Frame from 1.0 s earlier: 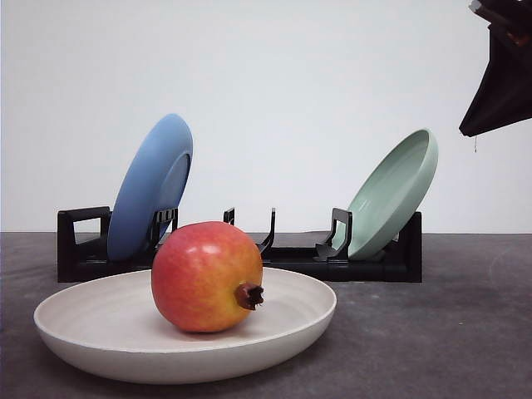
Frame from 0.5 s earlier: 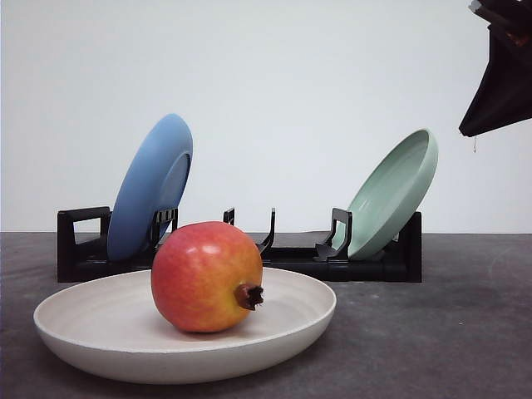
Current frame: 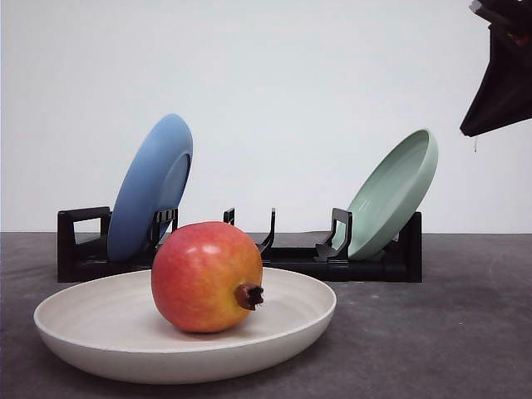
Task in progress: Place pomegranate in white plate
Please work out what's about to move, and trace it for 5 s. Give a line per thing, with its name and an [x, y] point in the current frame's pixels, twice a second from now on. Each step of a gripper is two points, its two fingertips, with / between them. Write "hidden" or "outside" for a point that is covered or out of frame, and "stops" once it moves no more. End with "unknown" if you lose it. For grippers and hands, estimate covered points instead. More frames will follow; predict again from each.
robot's right gripper: [461, 128]/[462, 129] outside outside stops

